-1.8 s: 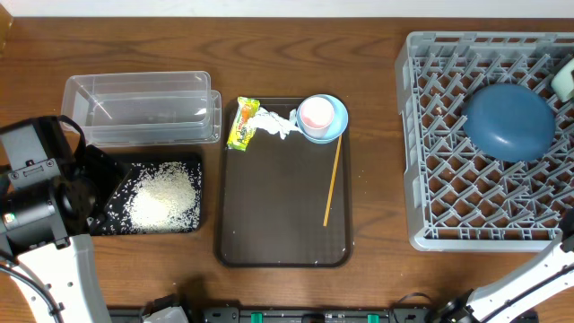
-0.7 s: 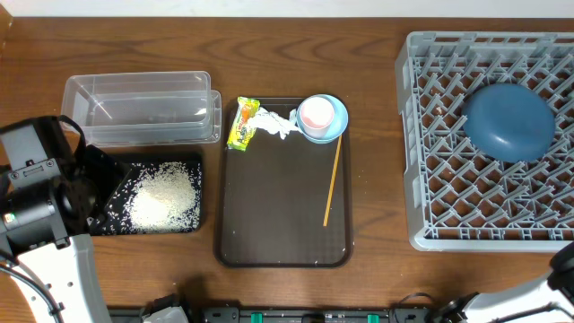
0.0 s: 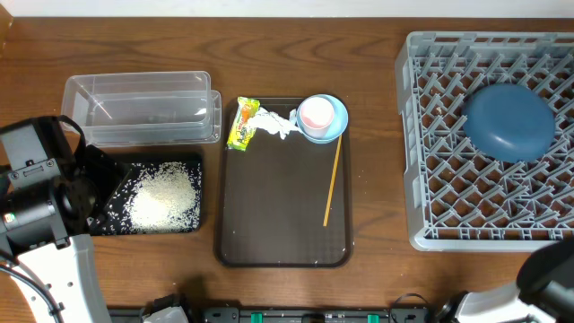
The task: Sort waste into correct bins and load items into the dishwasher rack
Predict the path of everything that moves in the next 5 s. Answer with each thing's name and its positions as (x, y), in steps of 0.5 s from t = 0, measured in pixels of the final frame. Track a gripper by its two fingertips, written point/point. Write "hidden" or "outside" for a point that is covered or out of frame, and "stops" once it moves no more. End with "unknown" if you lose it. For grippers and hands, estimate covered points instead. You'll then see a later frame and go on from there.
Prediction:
robot's right gripper: outside outside outside outside outside outside/(526, 4) (296, 75)/(321, 72) (301, 102)/(318, 98) (295, 118)/(305, 115) (299, 118)/(299, 118) (378, 64)/(378, 64)

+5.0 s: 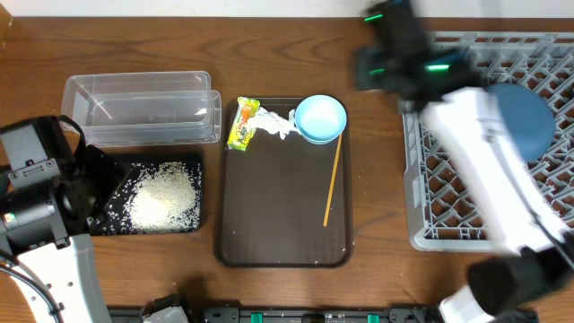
pink cup: hidden (467, 107) (452, 124) (446, 142) (453, 147) (460, 151) (460, 162) (460, 163) stops
robot's right gripper: (378, 64)/(378, 64) (477, 88)/(477, 88) (450, 122)/(450, 122) (455, 144)/(455, 144) (471, 154)/(471, 154) (485, 169)/(486, 174) (504, 157)/(507, 161) (440, 127)/(440, 127) (447, 145)/(447, 145) (473, 159)/(473, 159) (438, 134)/(441, 136)

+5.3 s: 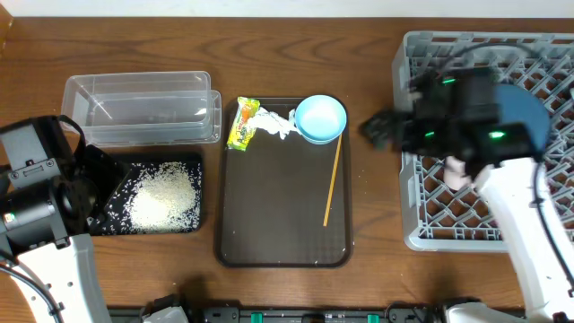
small light blue bowl: (321, 119) (321, 119) (321, 119) (321, 119) (324, 124) (329, 116) (365, 100) (409, 83) (453, 66) (483, 100) (508, 119)
wooden chopstick: (334, 177) (334, 177) (334, 177) (334, 177) (341, 180) (345, 185) stops
robot's right gripper: (353, 133)/(390, 138) (308, 112)/(350, 98) (291, 124)/(321, 106) (297, 149)/(310, 140) (309, 147)/(312, 144) (312, 130)/(312, 130) (395, 40)/(395, 40) (421, 27)/(421, 27) (436, 60)/(436, 60) (459, 89)/(459, 89) (486, 103)/(486, 103)

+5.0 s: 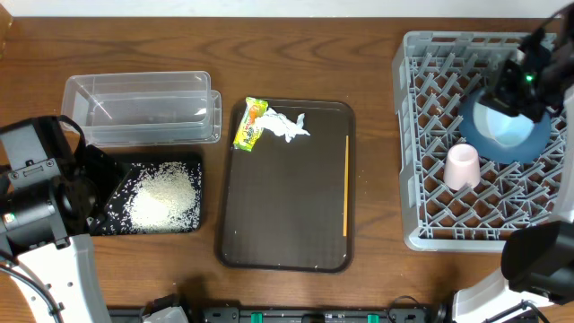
small light blue bowl: (504, 118) (545, 136) (544, 146) (534, 164) (541, 173) (537, 178) (527, 188) (523, 195) stops
robot's right gripper: (483, 102)/(483, 102) (539, 116)/(539, 116) (539, 133)/(539, 133) (535, 159)/(535, 159) (540, 170)/(540, 174) (529, 182)/(528, 189) (534, 174)/(545, 212) (547, 177)/(547, 177) (526, 190)/(526, 190) (534, 214)/(534, 214) (518, 157)/(530, 172)

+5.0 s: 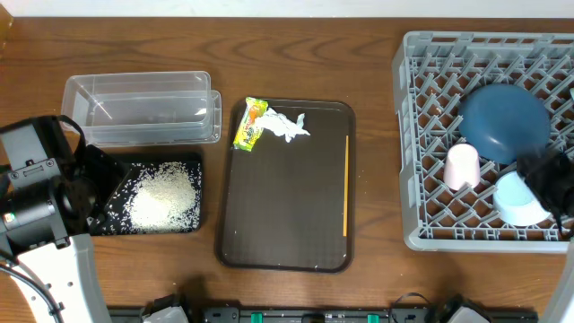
wooden chopstick: (346, 186) (346, 186) (346, 186) (346, 186) (346, 186) (343, 186) (346, 175) (394, 118) (446, 87) (435, 94) (423, 102)
robot's right gripper: (511, 145)/(526, 164) (357, 146)/(400, 146) (319, 159)/(358, 155) (320, 176)/(350, 176) (320, 179)/(350, 180) (325, 184)/(345, 184) (339, 185)/(339, 185) (414, 96)/(414, 96) (436, 86)/(439, 87) (409, 96)/(438, 100) (437, 103)/(488, 118)

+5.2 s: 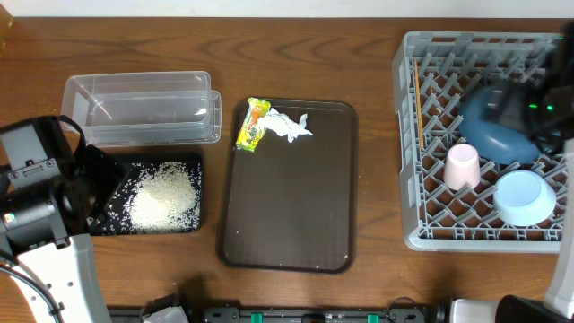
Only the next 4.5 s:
crumpled white napkin: (286, 125) (286, 125) (286, 125) (287, 125) (288, 125) (289, 126) (290, 125) hidden (155, 108) (152, 108)
robot's left gripper: (78, 212)/(109, 168) (77, 209)/(107, 164) (173, 166)/(205, 140) (234, 115)/(276, 111) (268, 116)/(304, 116) (274, 125)/(306, 123) (296, 130)/(298, 130) (239, 64)/(240, 64) (141, 81)/(165, 63) (169, 78)/(199, 63)
robot's right gripper: (501, 111)/(559, 136) (542, 122)/outside stops

